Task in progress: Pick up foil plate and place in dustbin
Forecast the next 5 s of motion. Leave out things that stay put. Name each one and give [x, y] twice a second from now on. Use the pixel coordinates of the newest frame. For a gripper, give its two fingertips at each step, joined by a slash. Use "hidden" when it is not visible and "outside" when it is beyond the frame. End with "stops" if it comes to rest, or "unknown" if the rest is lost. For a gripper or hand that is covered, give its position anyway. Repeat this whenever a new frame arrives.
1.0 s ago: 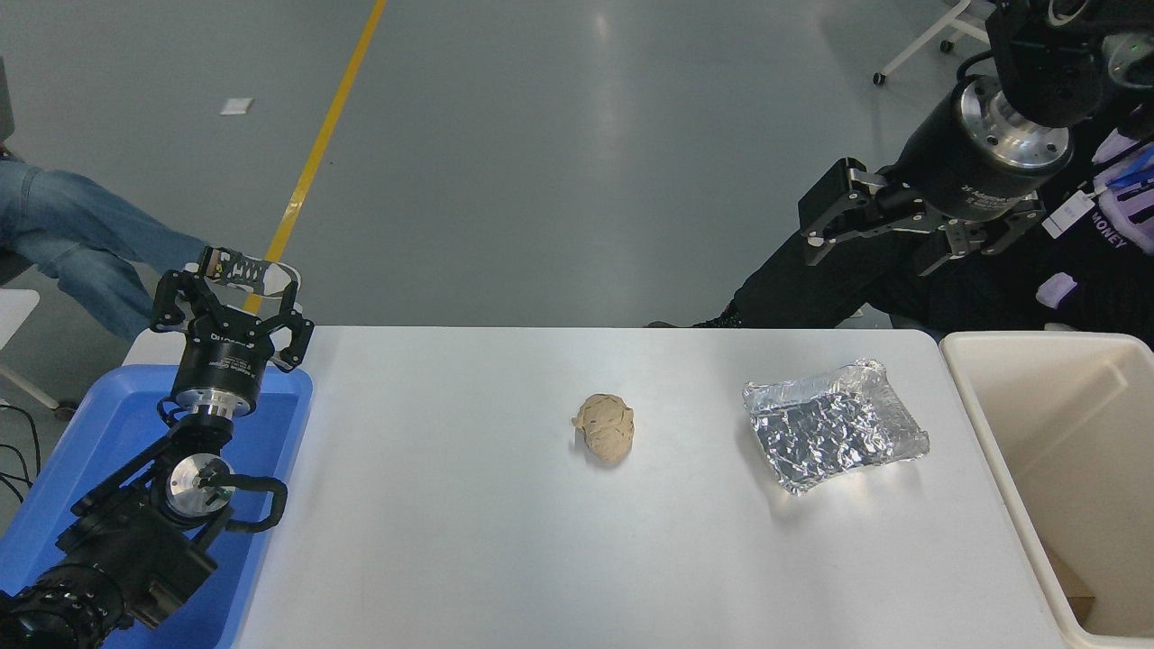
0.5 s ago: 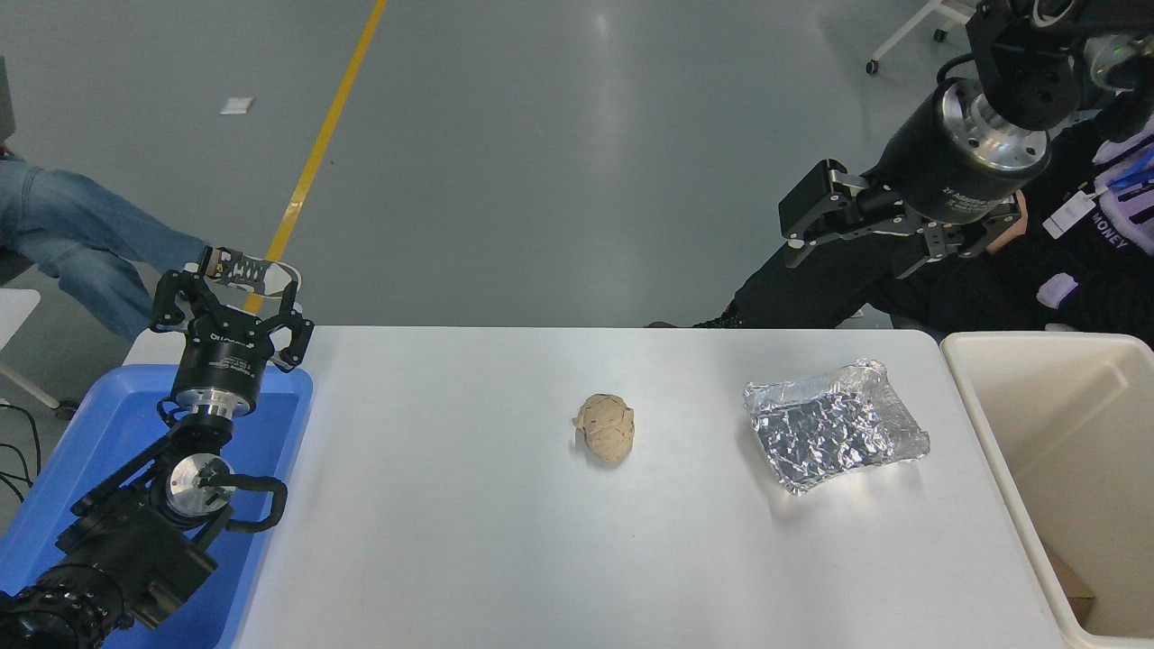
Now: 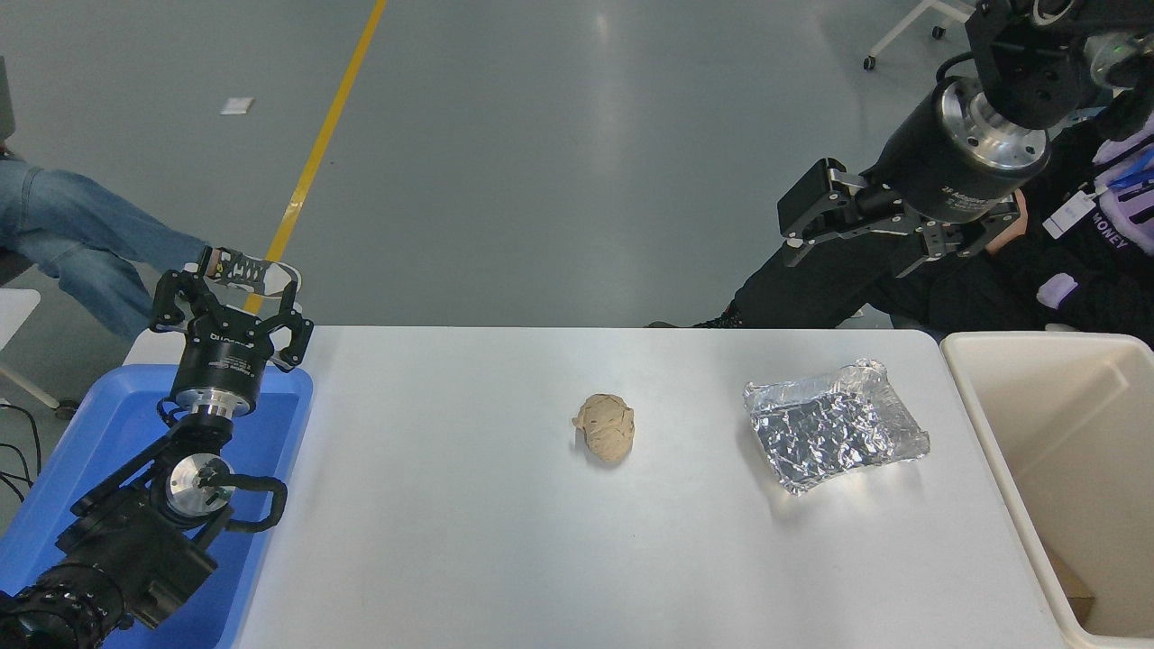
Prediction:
robot's right gripper: [802, 259]/[901, 268] [806, 259]/[904, 271] [815, 250]/[913, 267] [835, 297]/[924, 319] [888, 344]/[968, 350] [887, 390]/[958, 382] [892, 409]/[957, 412] [906, 420]/[971, 429] [916, 437]/[933, 441] [918, 446]/[918, 446] [936, 442]/[936, 442]

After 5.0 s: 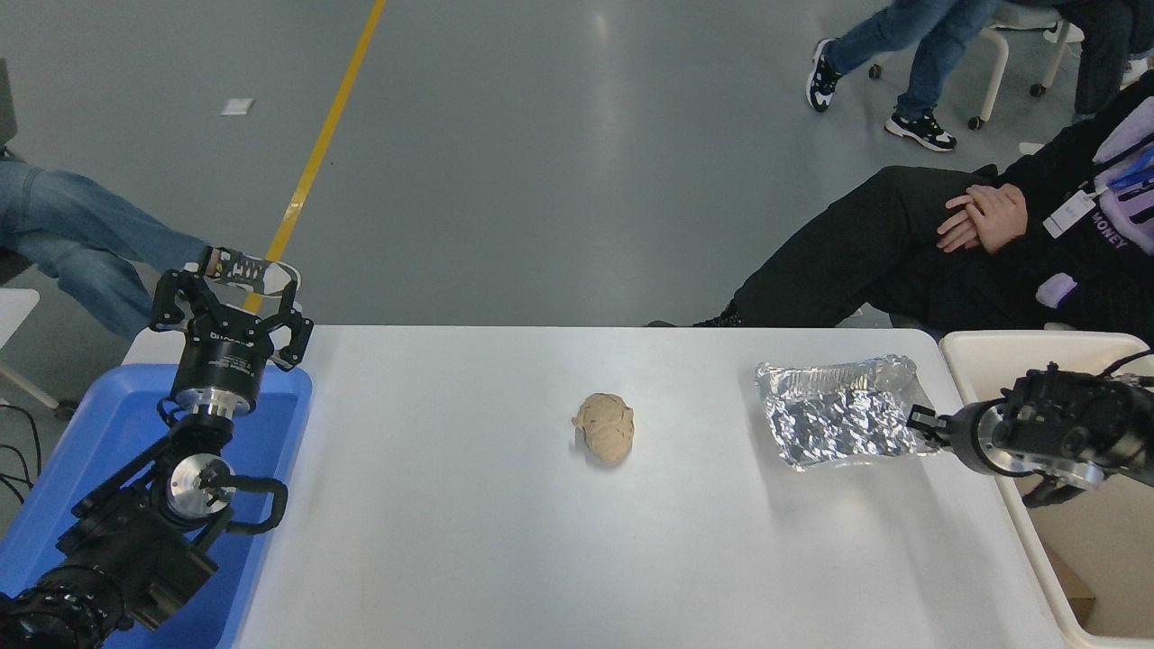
aluminium foil tray: [842, 411] [853, 402] [872, 300] [939, 250] [1079, 225] [1152, 327] [1152, 395] [1140, 425] [1134, 438] [1067, 538] [1040, 555]
robot's right gripper: [937, 442]/[937, 442] [967, 425]/[967, 425] [995, 345]/[995, 345] [1086, 291]/[1086, 291] outside outside outside outside outside outside outside

